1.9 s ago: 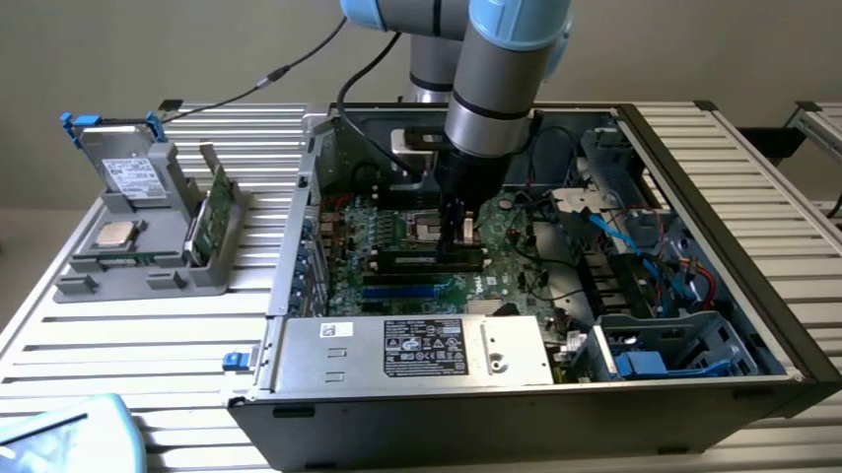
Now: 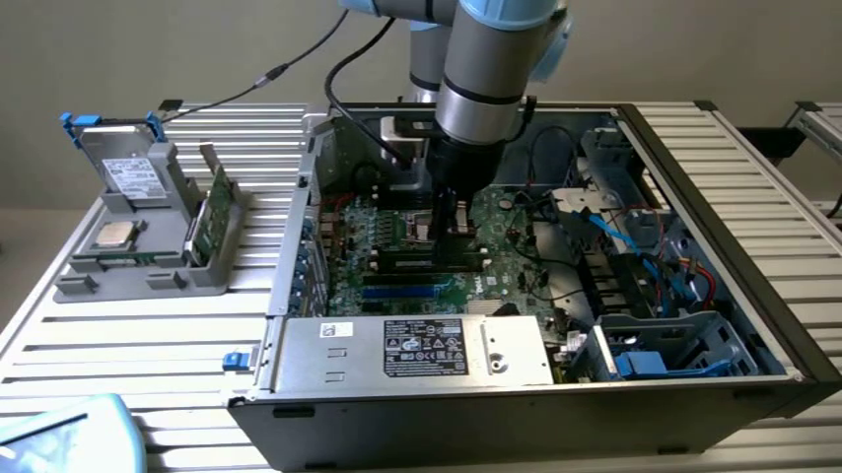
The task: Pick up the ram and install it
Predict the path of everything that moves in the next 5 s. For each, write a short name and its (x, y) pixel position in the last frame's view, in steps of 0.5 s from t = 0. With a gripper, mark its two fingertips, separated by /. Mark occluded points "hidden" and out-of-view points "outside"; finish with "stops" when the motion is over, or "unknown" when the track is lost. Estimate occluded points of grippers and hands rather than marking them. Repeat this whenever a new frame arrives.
gripper: (436, 239)/(440, 260) (433, 235)/(437, 256) (432, 235)/(435, 256) (432, 235)/(435, 256) (432, 235)/(435, 256) (433, 241)/(434, 250) (437, 245)/(437, 246) (453, 245)/(453, 245) (458, 246)/(458, 246) stops

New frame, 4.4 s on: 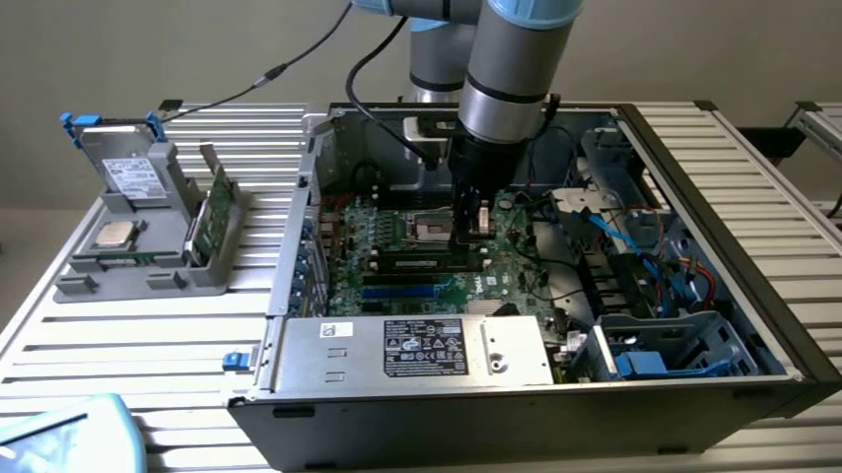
gripper: (457, 248)/(457, 248) (457, 250)/(457, 251) (457, 252)/(457, 253) (457, 253)/(457, 253) (457, 254)/(457, 254) (457, 254)/(457, 254) (455, 252)/(455, 253) (449, 252)/(449, 253) (441, 253)/(441, 253) (435, 253)/(435, 253) (430, 253)/(430, 253)

